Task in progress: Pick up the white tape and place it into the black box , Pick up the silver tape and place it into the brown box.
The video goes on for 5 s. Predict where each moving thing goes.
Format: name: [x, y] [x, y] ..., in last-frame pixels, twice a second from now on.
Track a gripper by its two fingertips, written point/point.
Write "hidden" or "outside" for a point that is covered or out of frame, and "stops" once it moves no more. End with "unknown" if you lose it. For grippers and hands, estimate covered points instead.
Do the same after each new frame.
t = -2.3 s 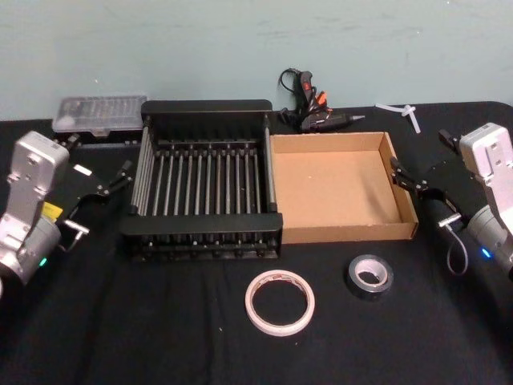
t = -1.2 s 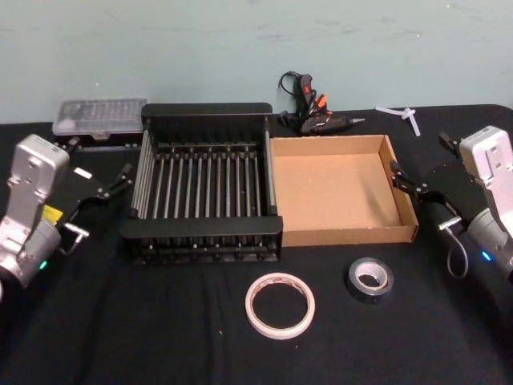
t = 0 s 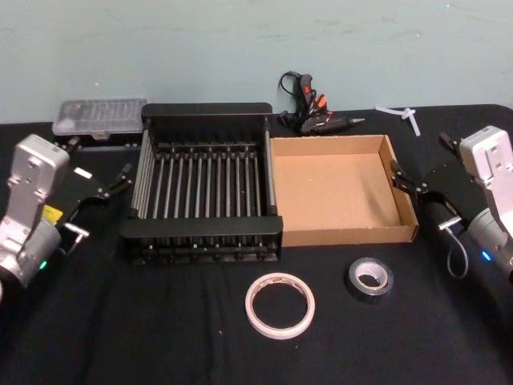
robot's right gripper: [394, 155]/[440, 131] [395, 154]/[441, 131] [396, 161]/[443, 139] [383, 192]/[429, 171] [377, 230]/[420, 209] [377, 255]/[420, 234] [375, 263]/[417, 244] [372, 264]/[413, 245] [371, 264]/[412, 246] [375, 262]/[408, 247] [385, 258]/[399, 251]

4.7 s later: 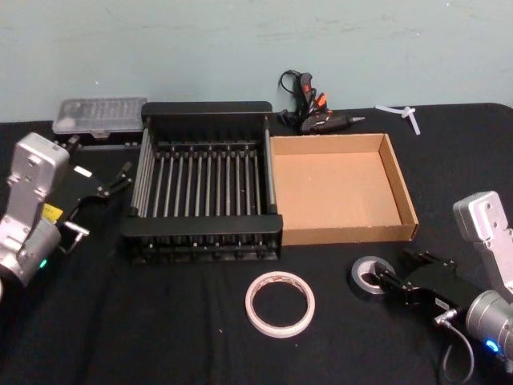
silver tape roll: [373, 278] [381, 279] [381, 278] [376, 244] [368, 205] [354, 168] [343, 167] [339, 169] [354, 179] [361, 184] [361, 184]
robot's right gripper: [378, 260]/[404, 248] [389, 257]/[397, 253] [390, 256]/[397, 253] [388, 236]/[395, 232] [383, 181]/[390, 177] [368, 144]/[375, 142] [352, 143]/[359, 141] [348, 153]/[354, 151] [343, 153]/[357, 148] [333, 156]/[366, 145] [330, 158]/[370, 144]

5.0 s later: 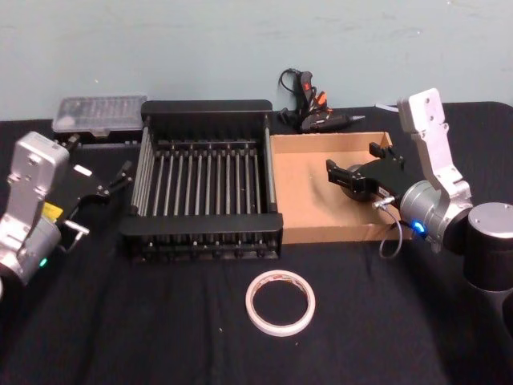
robot's right gripper: [330, 158]/[370, 144] [330, 158]/[370, 144] [330, 158]/[370, 144] [330, 158]/[370, 144] [329, 161]/[369, 146] [333, 175]/[374, 158] [314, 227]/[353, 205] [292, 268]/[329, 242] [284, 280]/[320, 252] [278, 280]/[314, 250] [274, 282]/[310, 252]

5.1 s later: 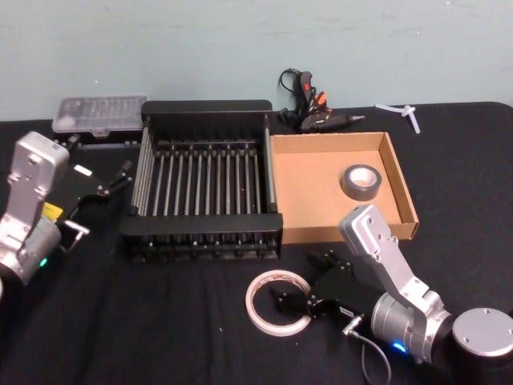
white tape roll: [280, 304] [280, 304] [280, 304] [280, 304] [280, 304] [279, 304] [275, 300] [271, 276] [268, 244] [254, 206] [236, 171]
robot's right gripper: [274, 283]/[310, 252] [275, 284]/[310, 254] [275, 284]/[310, 254] [282, 277]/[303, 260] [292, 271]/[297, 267] [291, 271]/[295, 268] [287, 268]/[291, 264] [283, 249]/[287, 245] [280, 213]/[284, 209] [268, 173]/[272, 170] [250, 141]/[254, 138]

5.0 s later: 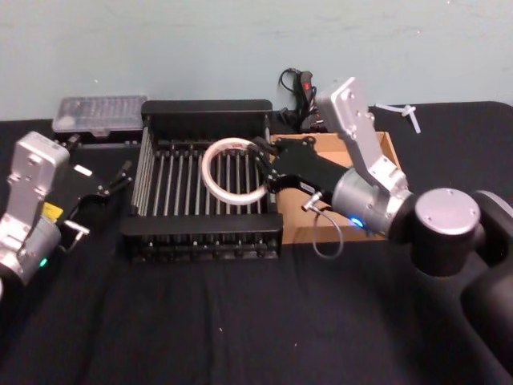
white tape roll: [236, 171] [216, 158] [213, 168] [217, 177] [222, 192] stops
robot's right gripper: [250, 141]/[254, 138] [230, 132]/[234, 129] [228, 142]/[232, 139] [224, 143]/[234, 136] [214, 149]/[240, 130] [211, 148]/[246, 123] [255, 107]/[296, 84] [317, 108]/[361, 92] [319, 121]/[363, 106] stops

